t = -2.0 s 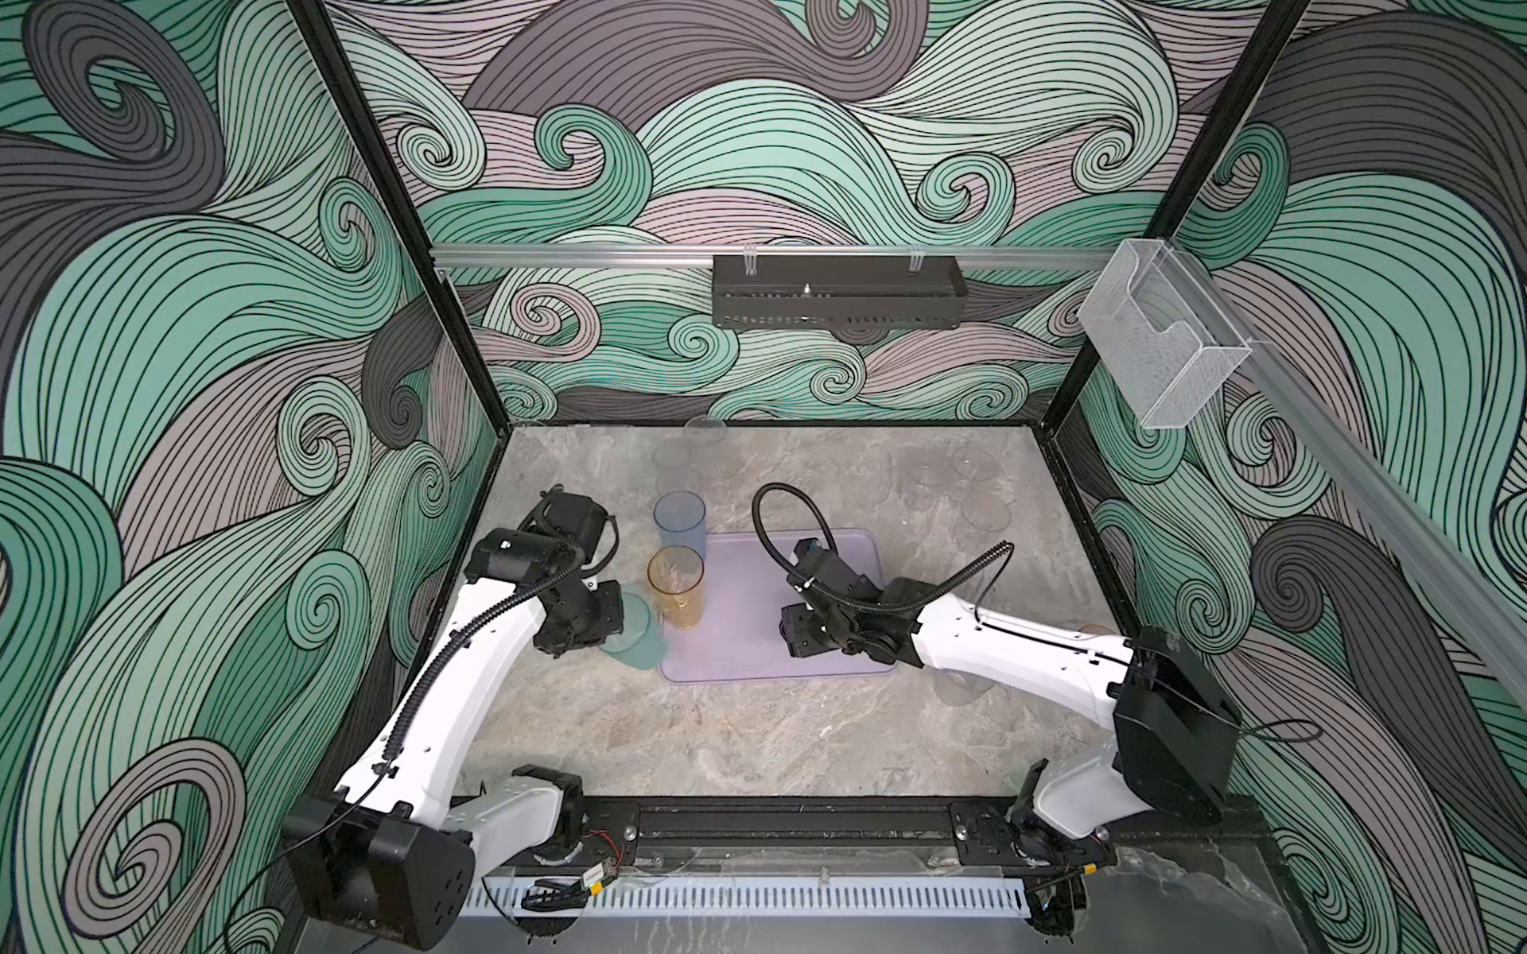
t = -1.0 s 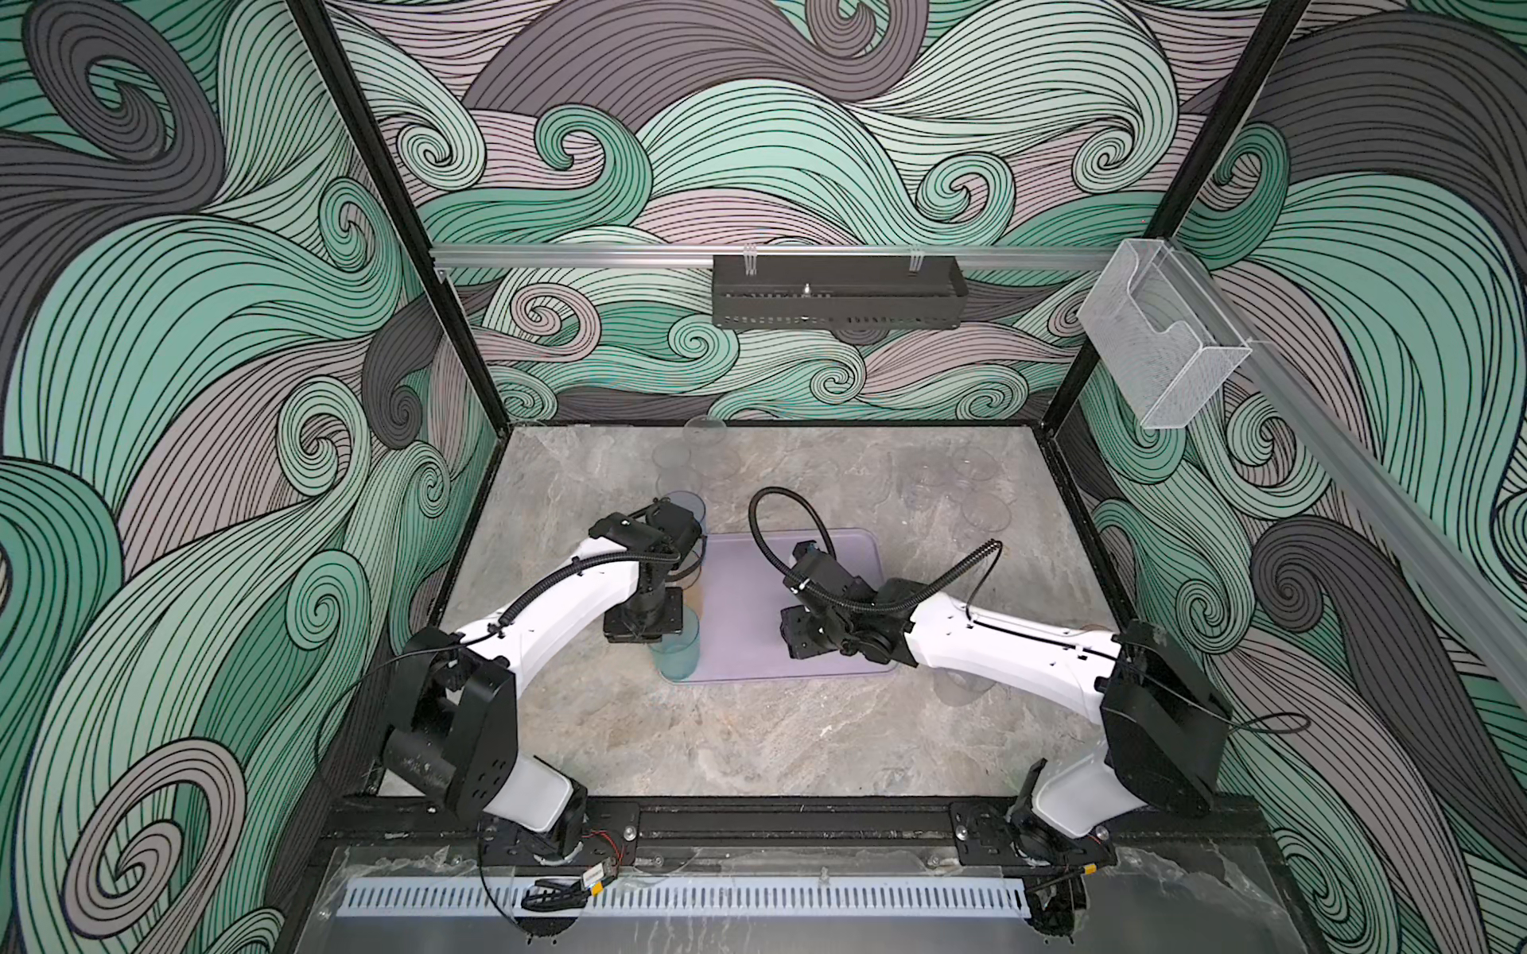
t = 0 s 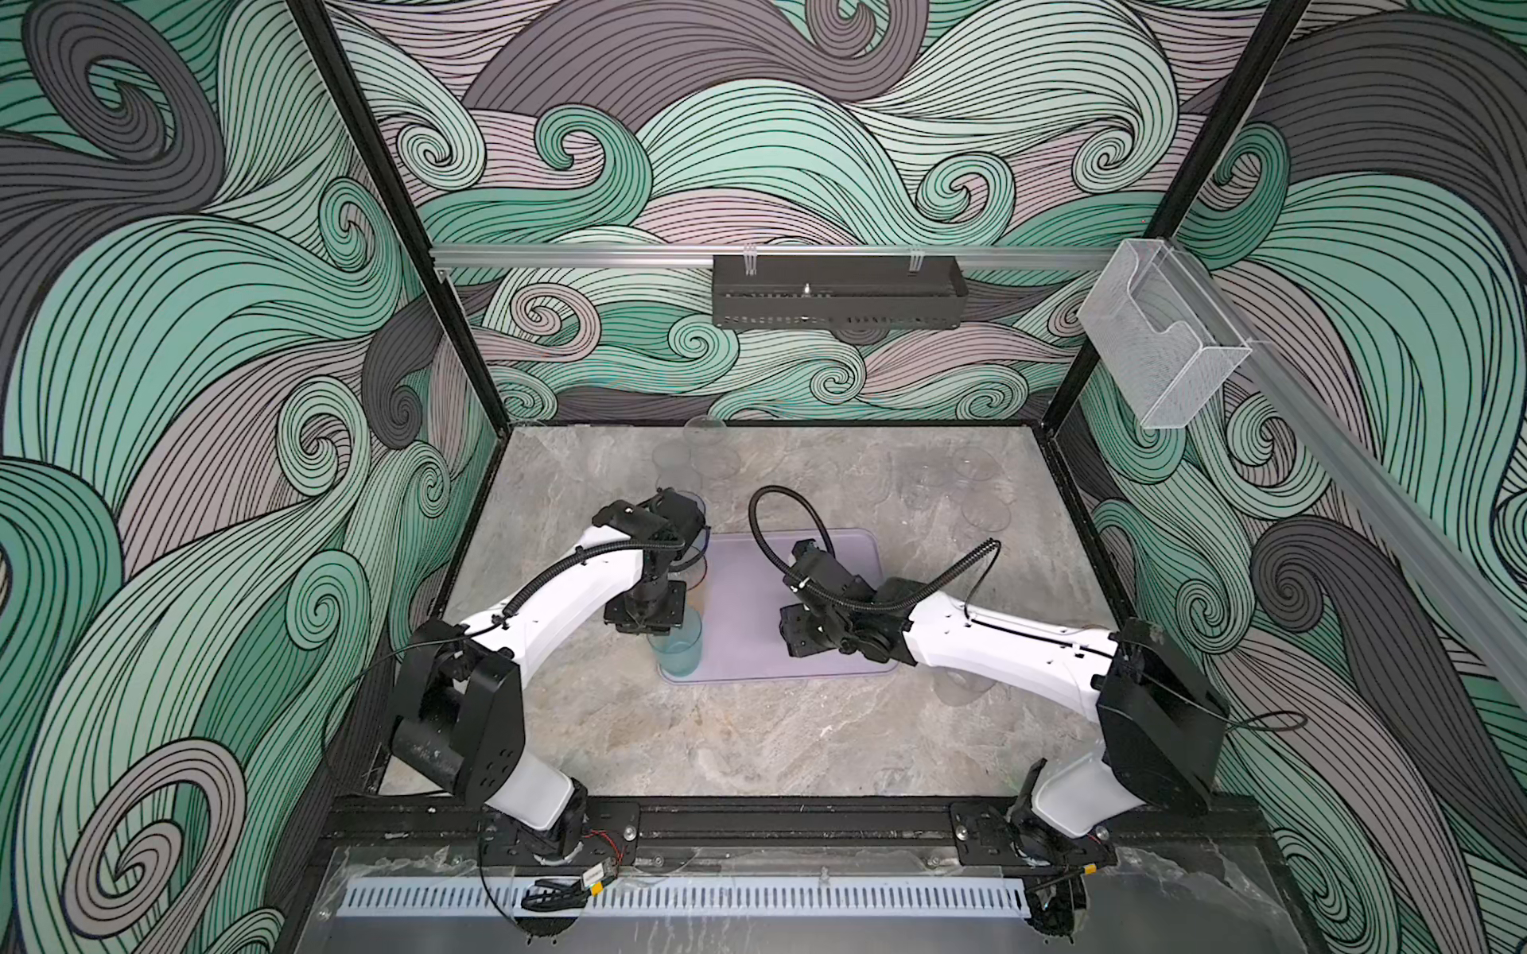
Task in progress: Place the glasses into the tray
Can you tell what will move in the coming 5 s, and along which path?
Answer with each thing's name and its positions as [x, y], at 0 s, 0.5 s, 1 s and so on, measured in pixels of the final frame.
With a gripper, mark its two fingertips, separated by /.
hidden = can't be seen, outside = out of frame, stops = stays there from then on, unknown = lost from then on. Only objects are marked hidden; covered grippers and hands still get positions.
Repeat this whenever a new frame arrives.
robot's left gripper: [639, 632]/[656, 633] [633, 597]/[654, 598] [601, 528]/[652, 534] [592, 501]/[637, 485] [608, 510]/[643, 488] [613, 519]/[648, 498] [620, 519]/[655, 499] [628, 527]/[663, 509] stops
robot's right gripper: [782, 629]/[812, 622] [802, 598]/[834, 591] [869, 535]/[901, 539] [818, 491]/[846, 501] [875, 492]/[905, 500] [904, 499]/[936, 506] [917, 515]/[950, 521] [902, 471]/[931, 473] [897, 473]/[920, 473] [902, 477]/[908, 477] [892, 475]/[894, 475]

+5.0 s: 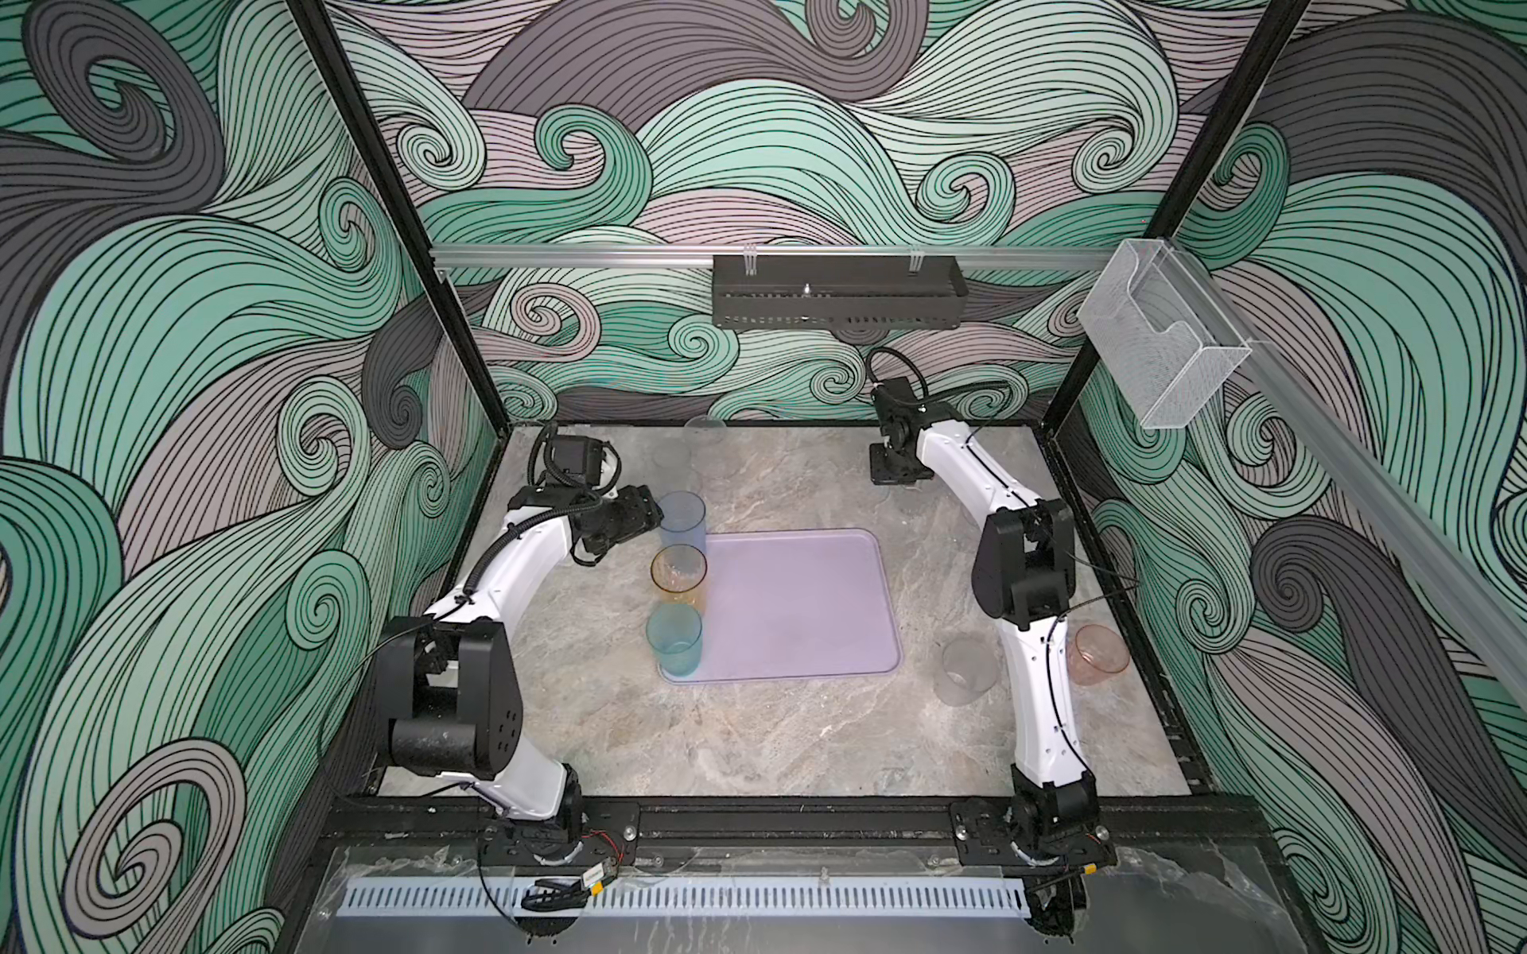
small clear glass: [888, 477] [842, 482] [795, 535] [775, 563] [749, 555] [744, 553] stops
robot's left gripper: [628, 532]/[663, 515] [627, 533]/[663, 515] [626, 533]/[662, 516] [626, 534]/[662, 517] [626, 536]/[662, 519] [626, 536]/[662, 519] [617, 537]/[655, 520] [609, 535]/[648, 518] [607, 524]/[646, 507] [624, 475]/[653, 455] [631, 477]/[660, 459]
robot's right gripper: [894, 476]/[896, 475] [841, 471]/[843, 471] [764, 525]/[766, 524] [762, 548]/[764, 547] [728, 539]/[733, 538] [731, 525]/[751, 521] [777, 553]/[792, 552] [760, 554]/[774, 554] [759, 556]/[773, 556] [787, 564]/[804, 562] [783, 546]/[802, 545]

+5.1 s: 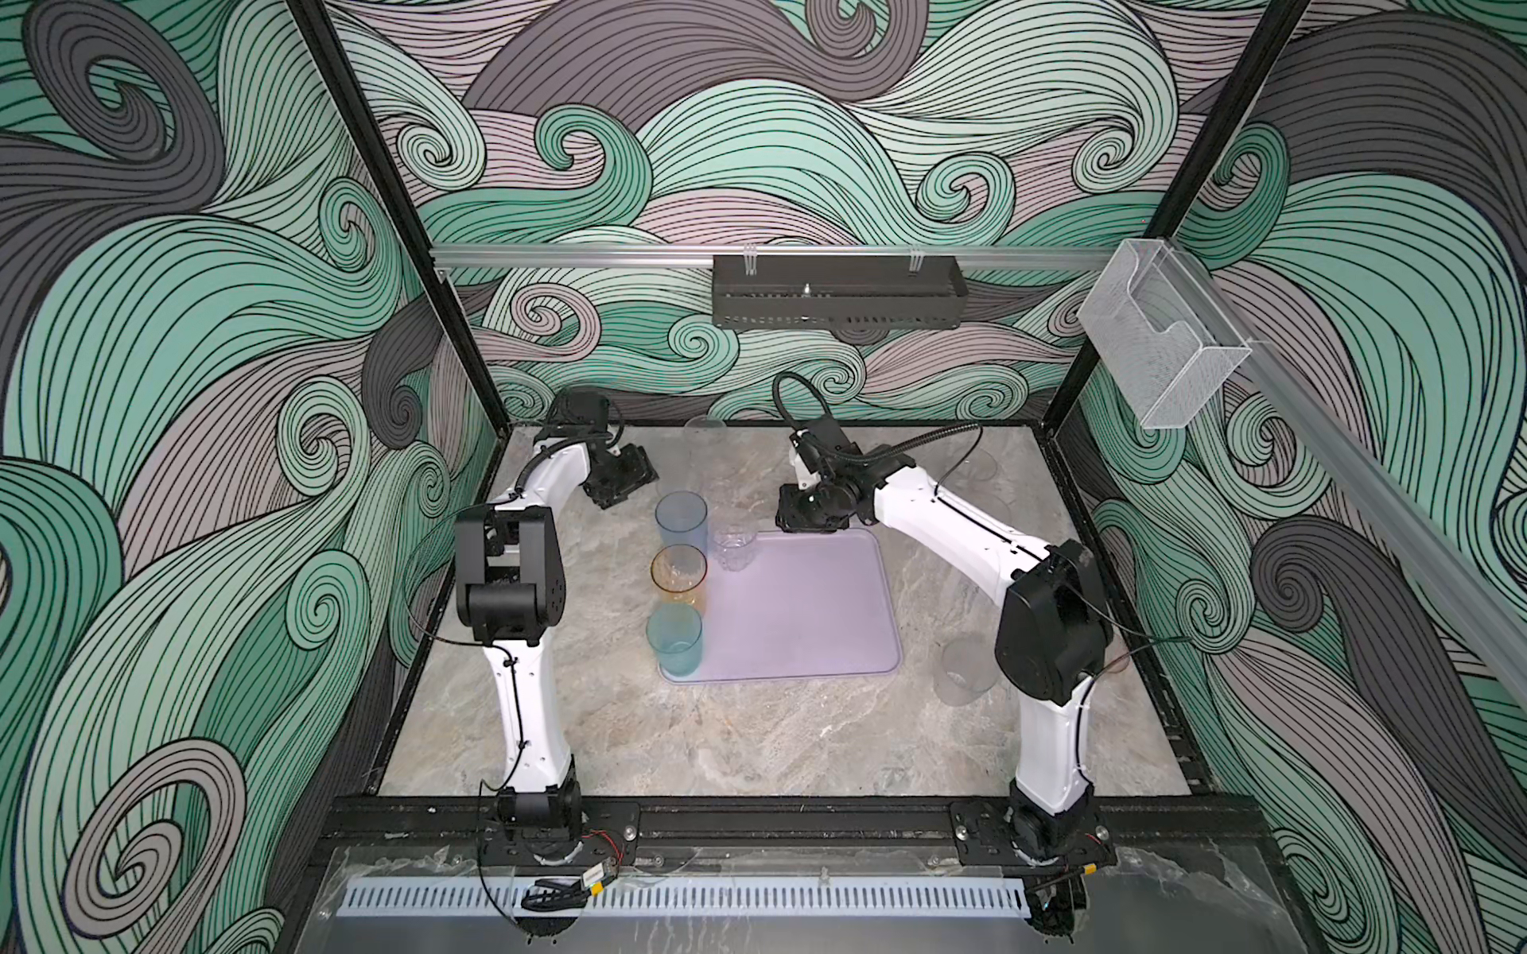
clear faceted glass: [759, 482] [759, 482] [759, 482] [762, 485] [781, 499] [799, 514] [775, 566] [744, 593] stops
robot's left gripper: [630, 496]/[659, 478] [614, 523]/[646, 504] [615, 528]/[646, 509] [607, 523]/[640, 504] [605, 521]/[638, 501] [603, 510]/[636, 489] [605, 544]/[638, 523] [603, 554]/[637, 534] [602, 551]/[636, 532] [601, 551]/[635, 533] [602, 537]/[636, 518]
robot's right gripper: [777, 520]/[797, 521] [740, 464]/[767, 468] [736, 464]/[758, 468] [759, 477]/[765, 478] [783, 460]/[786, 460] [827, 483]/[829, 483] [794, 582]/[797, 581] [770, 580]/[772, 579] [762, 575]/[767, 573] [759, 569]/[762, 568] [759, 567]/[783, 562]

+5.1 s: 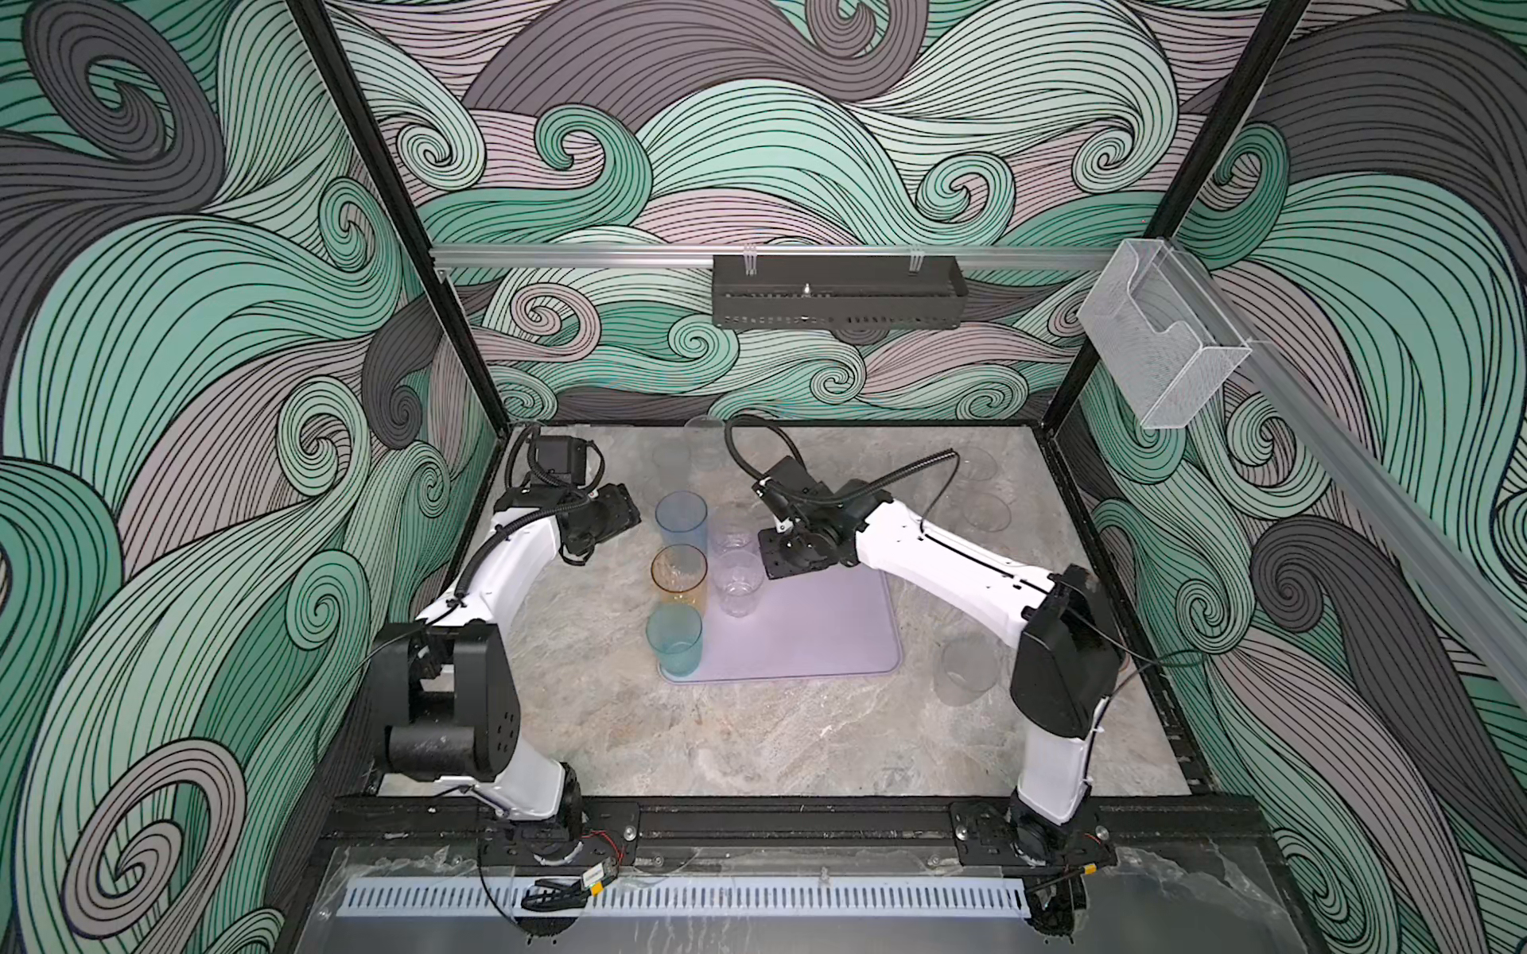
clear faceted glass: [649, 501] [649, 501] [649, 501] [645, 502] [636, 505] [643, 487] [718, 467] [784, 588] [771, 641] [758, 646] [753, 645]
robot's left gripper: [606, 532]/[639, 512] [626, 511]/[651, 497] [642, 514]/[655, 508] [639, 518]/[640, 517] [621, 516]/[623, 515] [575, 485]/[577, 484] [691, 476]/[692, 476] [775, 601]/[777, 602] [747, 628]/[749, 629] [737, 626]/[738, 627] [733, 611]/[745, 619]
robot's right gripper: [767, 562]/[792, 557] [797, 567]/[822, 565] [796, 562]/[821, 561] [796, 561]/[821, 560] [796, 560]/[821, 558] [798, 559]/[823, 558] [828, 536]/[854, 538] [855, 538]/[880, 543] [837, 548]/[861, 553] [819, 607]/[843, 607] [811, 644]/[834, 645]

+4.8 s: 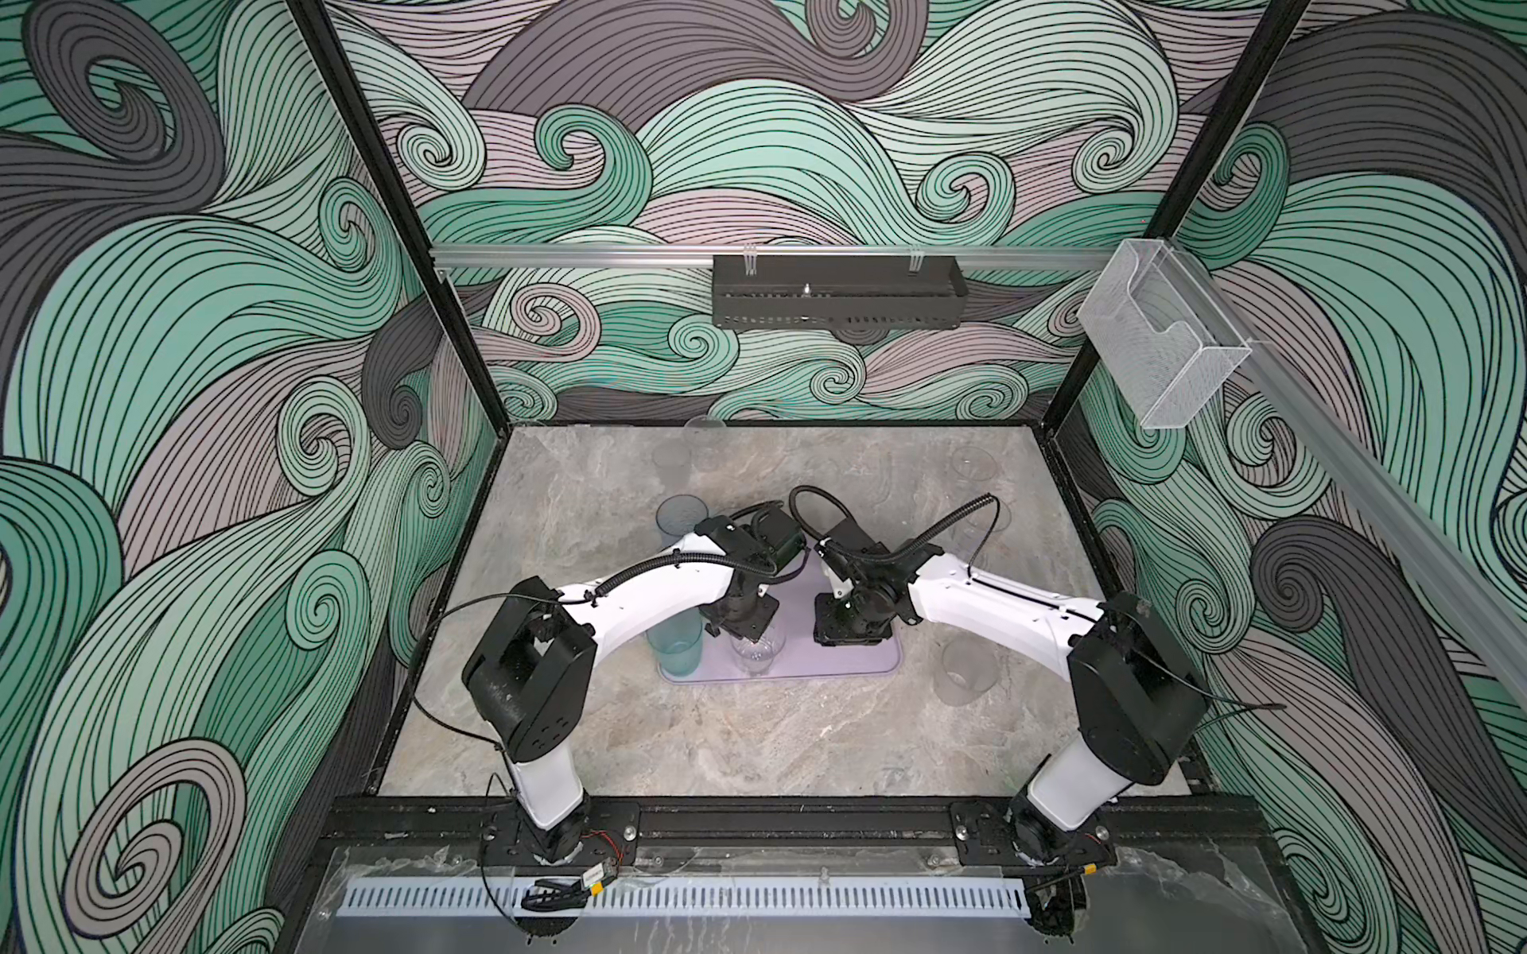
clear faceted glass: [704, 439] [704, 439] [704, 439] [704, 439] [704, 439] [704, 439] [704, 439] [704, 439] [704, 439] [718, 438] [742, 436]
robot's left gripper: [732, 622]/[741, 627] [728, 592]/[742, 599] [640, 551]/[664, 553] [621, 542]/[651, 543] [606, 494]/[637, 482] [656, 426]/[677, 419] [679, 411]/[699, 410] [681, 424]/[700, 424] [688, 435]/[698, 435] [694, 432]/[695, 432] [697, 404]/[698, 404]
robot's right gripper: [816, 638]/[839, 637] [798, 649]/[821, 650] [778, 651]/[800, 653] [767, 648]/[789, 650] [786, 599]/[809, 600] [793, 608]/[816, 609] [794, 611]/[817, 611] [794, 614]/[817, 614] [794, 617]/[817, 617] [793, 616]/[816, 616] [802, 605]/[825, 606]

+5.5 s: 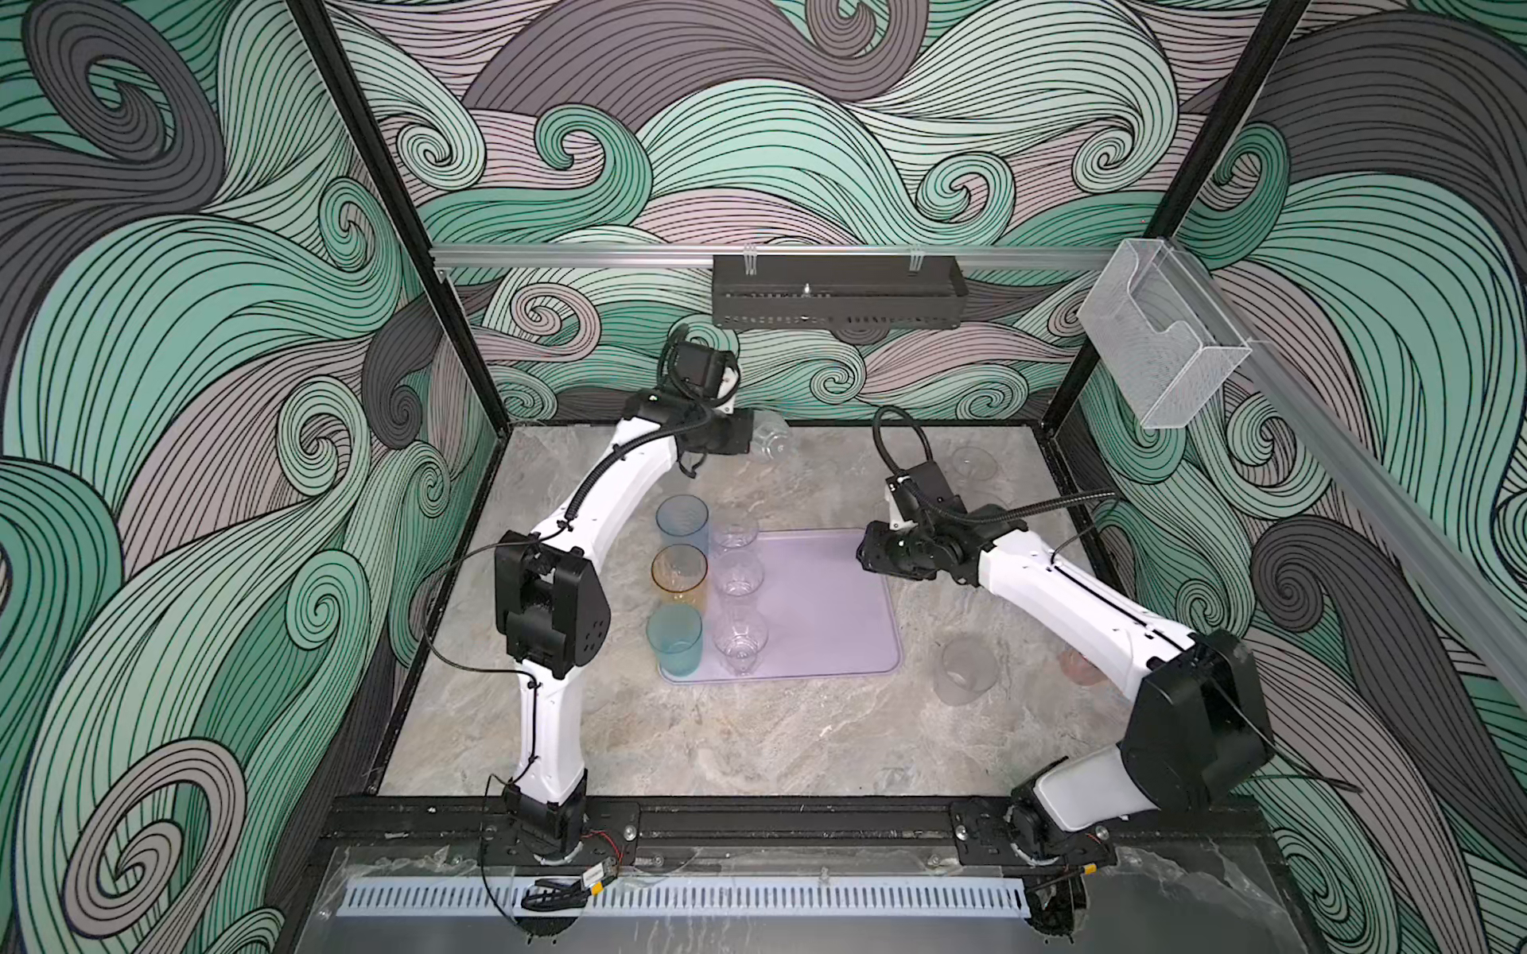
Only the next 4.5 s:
clear faceted glass: [768, 434] [814, 549] [821, 589] [817, 591] [813, 591] [808, 579] [798, 548] stops
robot's left gripper: [746, 438]/[747, 438] [789, 540]/[790, 540] [796, 573]/[801, 575] [788, 553]/[808, 560] [657, 521]/[681, 522] [626, 542]/[648, 537] [620, 541]/[641, 534] stops
robot's right gripper: [858, 554]/[882, 559] [885, 555]/[909, 561] [868, 571]/[892, 577] [855, 572]/[879, 577] [828, 568]/[849, 570] [830, 581]/[833, 581] [825, 540]/[827, 539] [816, 535]/[818, 534] [811, 533]/[820, 531] [830, 514]/[852, 512]

